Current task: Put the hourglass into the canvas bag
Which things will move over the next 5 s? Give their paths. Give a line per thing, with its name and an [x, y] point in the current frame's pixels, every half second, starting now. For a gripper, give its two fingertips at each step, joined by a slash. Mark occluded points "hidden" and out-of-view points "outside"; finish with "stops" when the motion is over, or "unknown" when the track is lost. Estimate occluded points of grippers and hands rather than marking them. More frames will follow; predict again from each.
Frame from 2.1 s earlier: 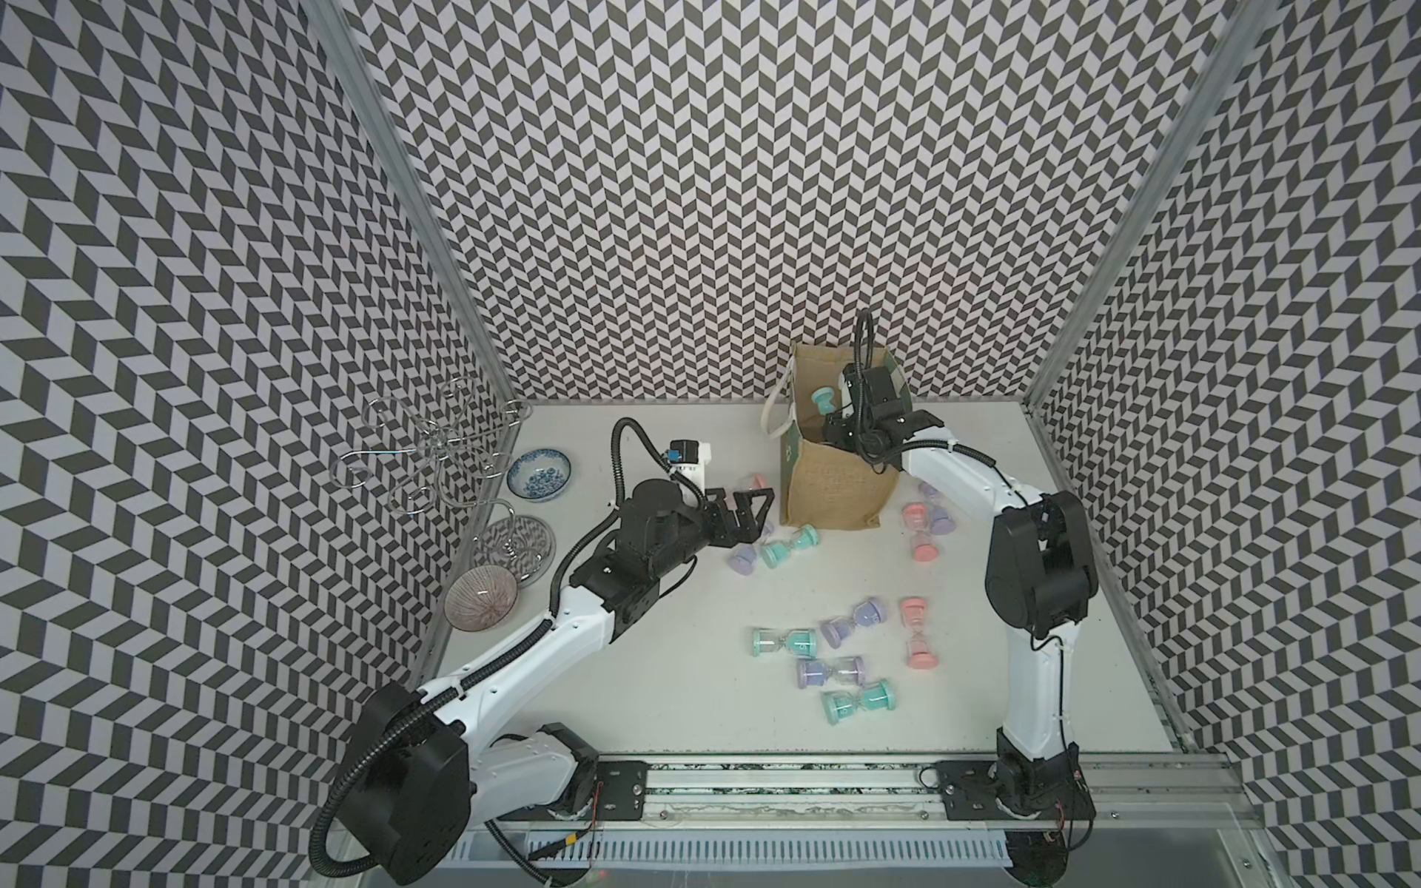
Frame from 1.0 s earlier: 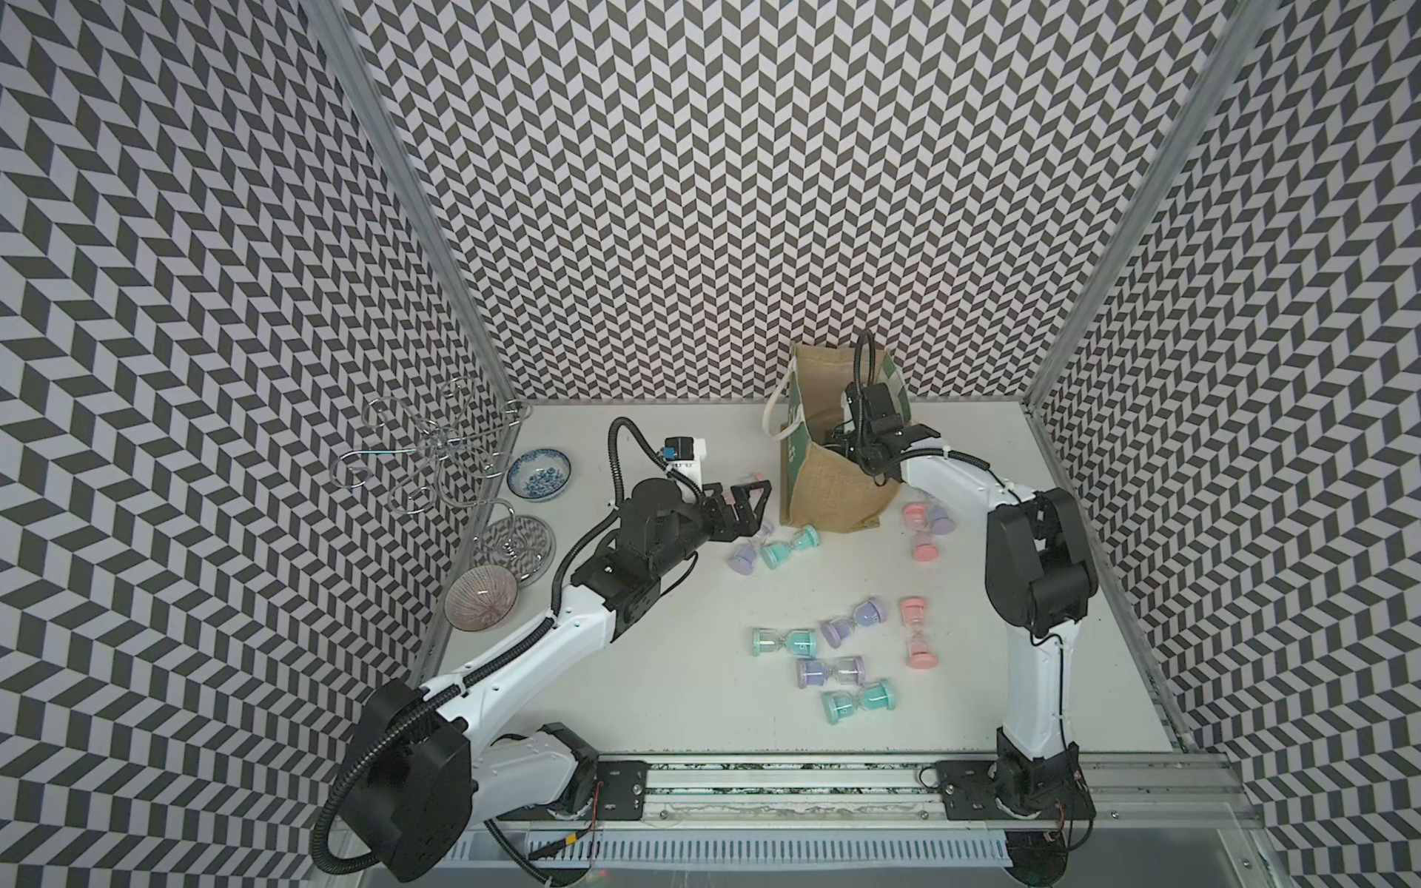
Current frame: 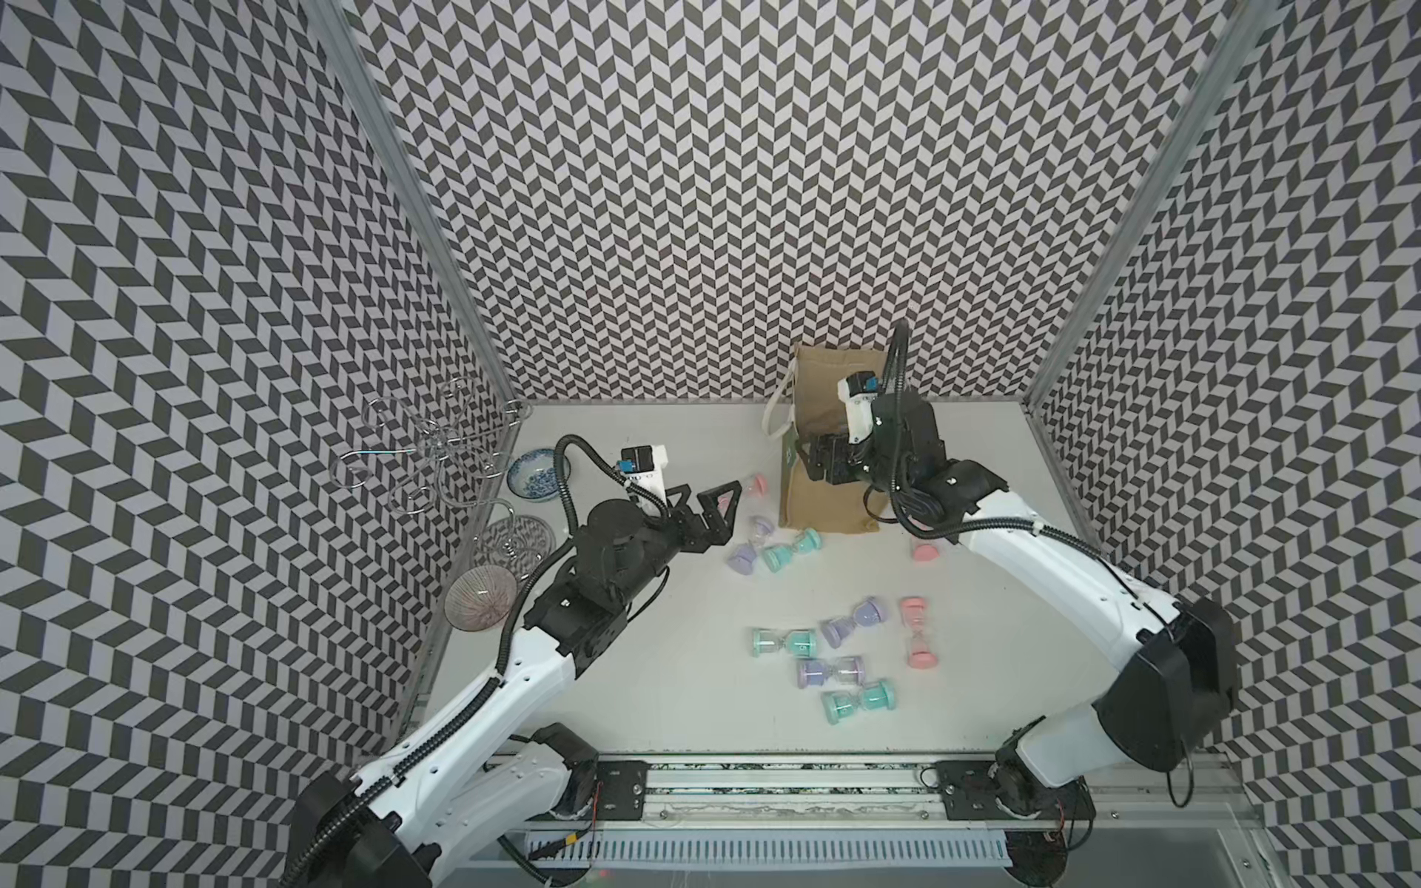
left gripper: [739, 484]/[728, 535] [724, 513]/[715, 564] [721, 533]/[710, 581] [720, 540]/[710, 587] [724, 542]/[713, 588] [728, 542]/[717, 588] [728, 542]/[717, 588] [730, 540]/[717, 588] [731, 539]/[717, 588] [731, 538]/[717, 587] [733, 519]/[720, 569]
right gripper: [797, 448]/[813, 446] [766, 523]/[779, 536] [765, 554]/[778, 570] [762, 553]/[781, 567] [765, 553]/[785, 559] [773, 557]/[793, 551] [774, 563]/[791, 554] [775, 563]/[791, 554] [775, 562]/[791, 553] [780, 562]/[794, 553] [793, 510]/[810, 504]

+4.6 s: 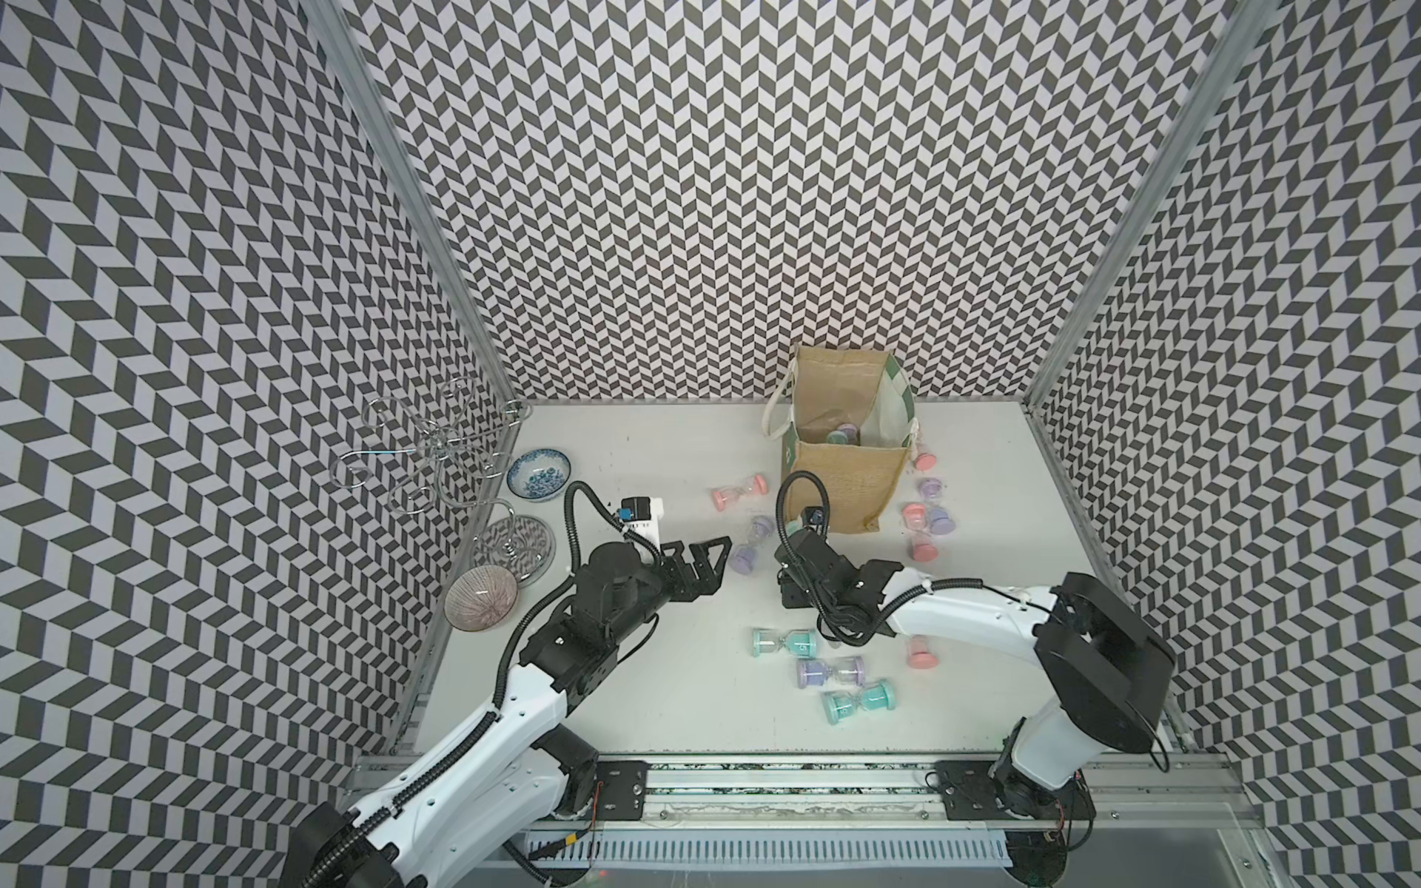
teal hourglass: hidden hidden [828, 386] [835, 382] [840, 386] [833, 420] [817, 430] [808, 435] hidden [815, 437] [815, 437]
left gripper: [731, 537]/[717, 586] [734, 514]/[720, 565] [737, 491]/[723, 544] [752, 483]/[738, 533] [767, 480]/[751, 526] [768, 480]/[753, 524] [767, 477]/[751, 524] [757, 477]/[741, 528] [734, 493]/[719, 547] [717, 519]/[705, 572] [712, 534]/[702, 582]
right gripper: [782, 562]/[795, 553] [796, 497]/[814, 491] [810, 433]/[833, 430] [821, 407]/[843, 405] [827, 404]/[846, 401] [821, 435]/[839, 431] [816, 422]/[835, 416] [800, 420]/[821, 417] [764, 471]/[783, 477] [732, 536]/[742, 553] [720, 551]/[731, 569]

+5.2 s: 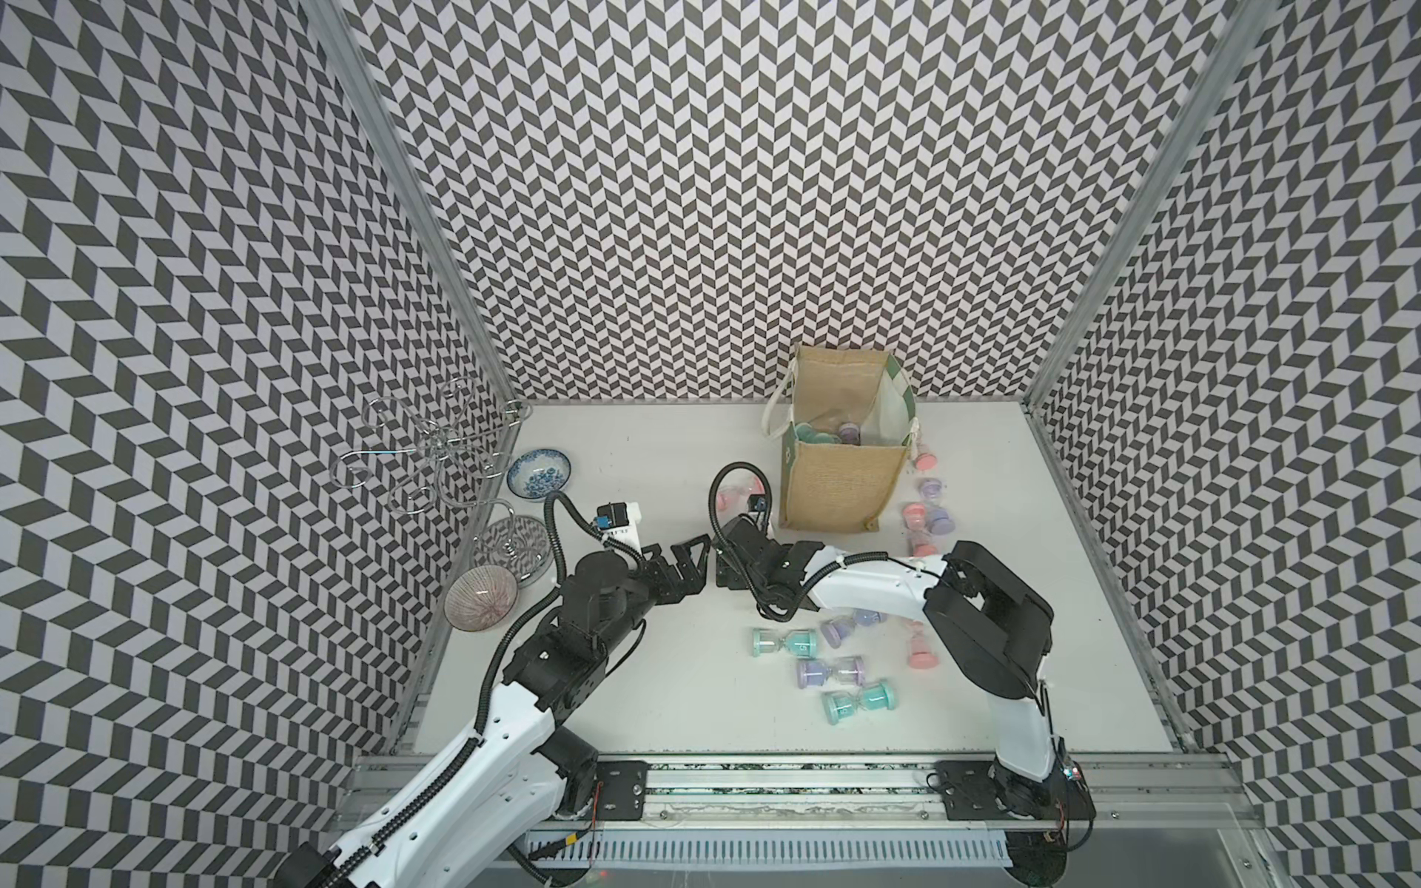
purple hourglass: hidden hidden hidden hidden hidden [759, 508] [779, 461] [836, 395] [844, 377] hidden hidden
left gripper: [710, 537]/[702, 584] [710, 535]/[704, 584] [712, 533]/[704, 582] [714, 533]/[705, 582] [713, 531]/[706, 582] [713, 516]/[704, 569] [715, 502]/[705, 557] [730, 487]/[717, 542] [744, 475]/[731, 528] stops
right gripper: [717, 553]/[731, 571] [722, 551]/[735, 566] [739, 554]/[754, 552] [744, 555]/[759, 548] [748, 549]/[763, 542] [748, 534]/[768, 527] [765, 494]/[790, 490] [821, 427]/[847, 424] [830, 402]/[850, 399] [825, 416]/[845, 412] [819, 431]/[839, 425]

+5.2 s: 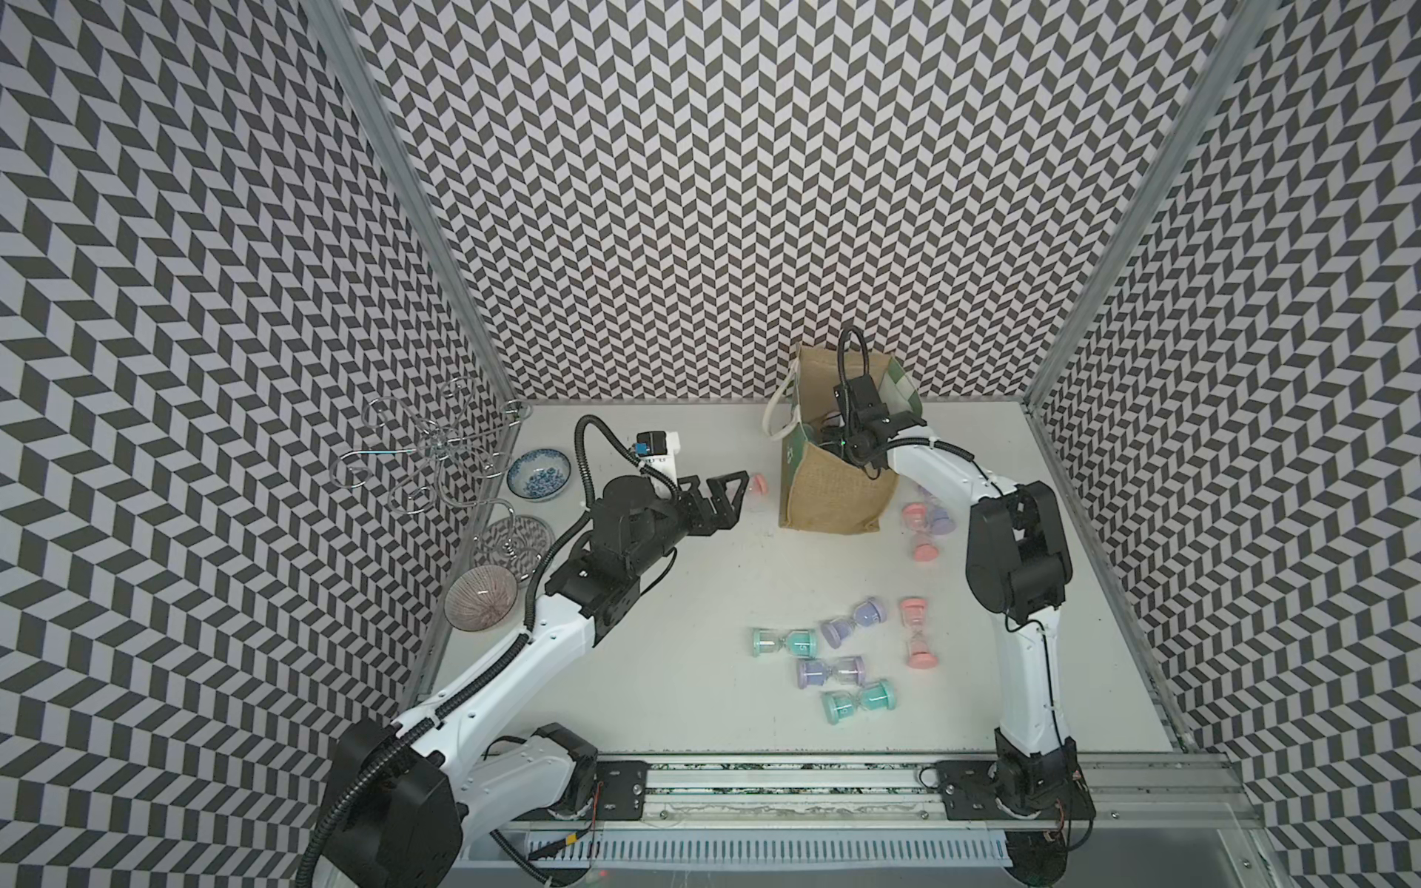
left gripper: [748, 473]/[735, 522] [740, 470]/[728, 520] [728, 474]/[717, 527] [712, 496]/[701, 551] [701, 514]/[691, 568] [694, 516]/[686, 567] [688, 511]/[682, 557] stops
right gripper: [817, 437]/[837, 431] [825, 411]/[845, 406] [819, 397]/[839, 395] [764, 428]/[783, 432] [712, 468]/[727, 480] [693, 491]/[708, 503] [686, 506]/[704, 513] [700, 501]/[718, 497] [702, 499]/[719, 493] [716, 501]/[732, 493] [722, 502]/[737, 493]

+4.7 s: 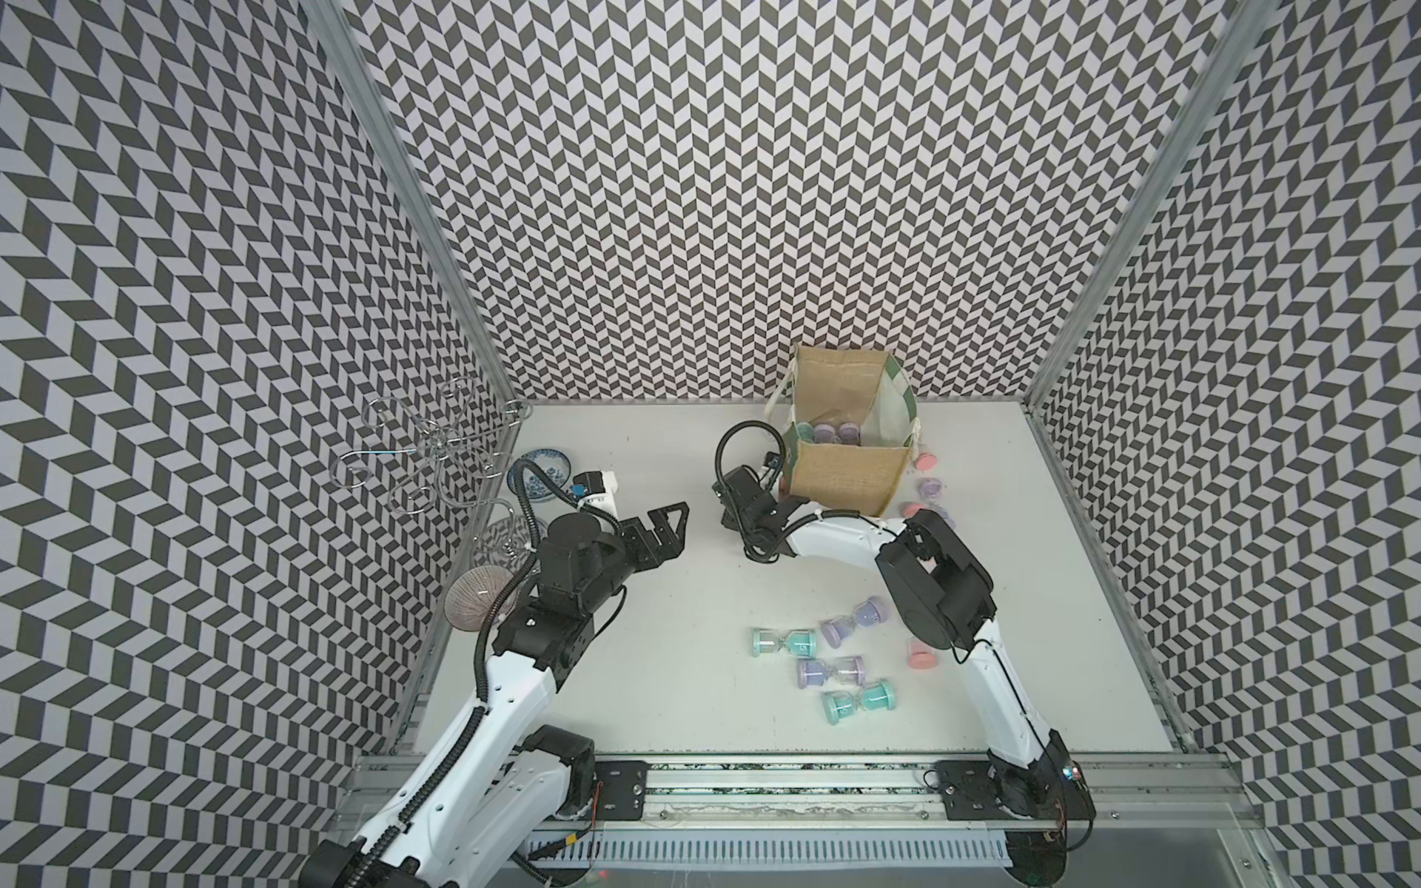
pink hourglass: hidden hidden hidden hidden [746, 473] [775, 424] [802, 396] [816, 398] [828, 400] hidden hidden
left gripper: [686, 504]/[679, 551] [688, 504]/[679, 551] [688, 502]/[679, 551] [685, 500]/[678, 551] [684, 497]/[676, 549] [698, 494]/[688, 546] [719, 493]/[707, 543] [742, 494]/[728, 542] [759, 495]/[744, 542] stops
right gripper: [722, 502]/[737, 493] [722, 502]/[737, 493] [728, 509]/[743, 500] [736, 522]/[753, 513] [735, 511]/[757, 505] [762, 457]/[786, 454] [788, 425]/[812, 422] [803, 420]/[824, 416] [814, 418]/[834, 413] [807, 431]/[827, 424] [801, 444]/[821, 435]

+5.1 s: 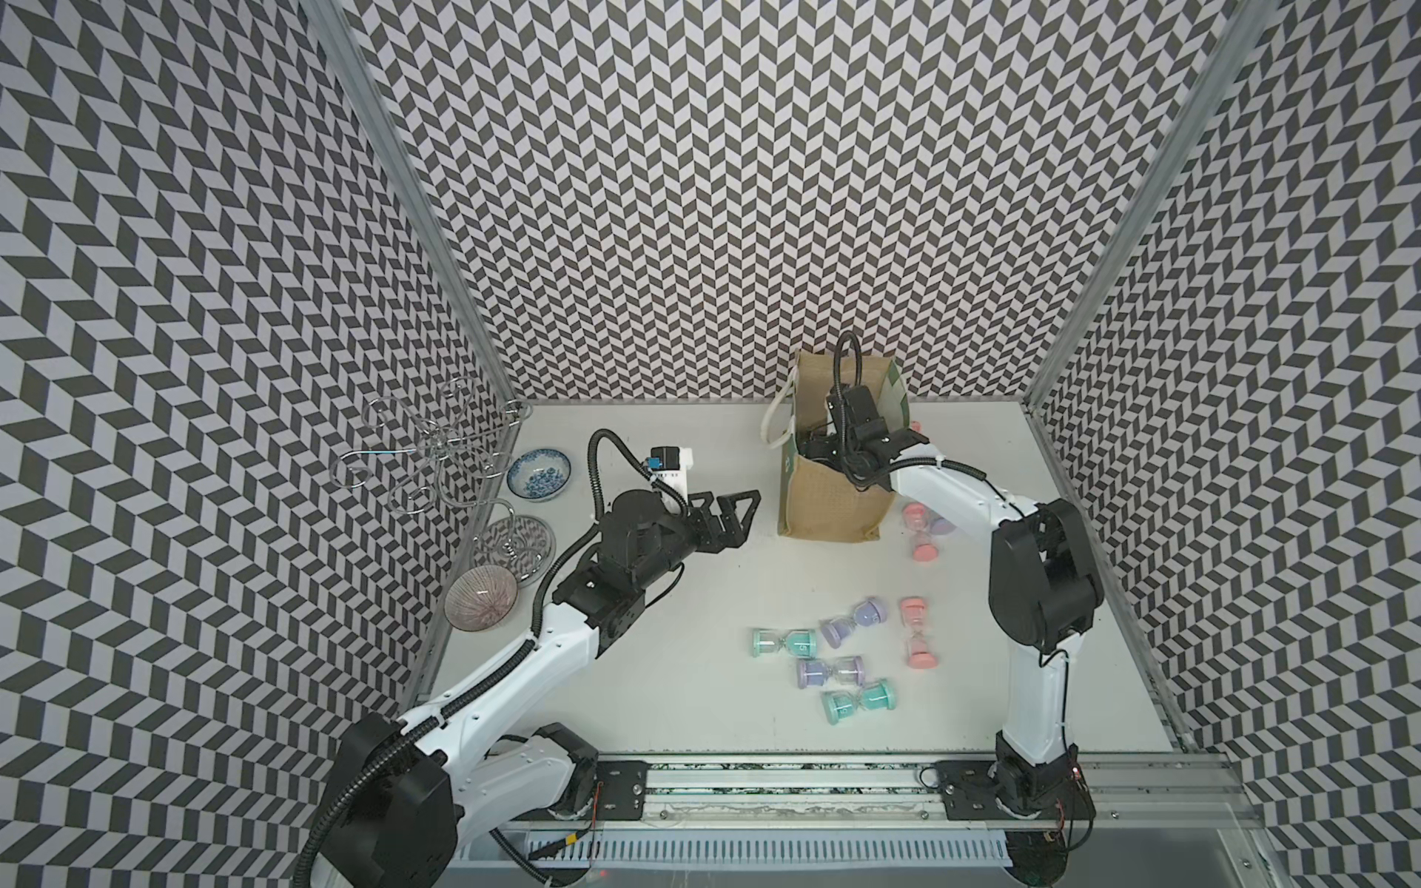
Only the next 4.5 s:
left gripper: [759, 493]/[744, 542] [752, 491]/[736, 543] [747, 516]/[728, 568] [752, 560]/[728, 608] [766, 581]/[738, 626] stops
right gripper: [799, 446]/[819, 437] [791, 424]/[810, 425] [791, 467]/[809, 471] [803, 552]/[819, 563] [824, 603]/[838, 617] [827, 618]/[845, 628] [827, 624]/[846, 628] [828, 629]/[846, 624] stops

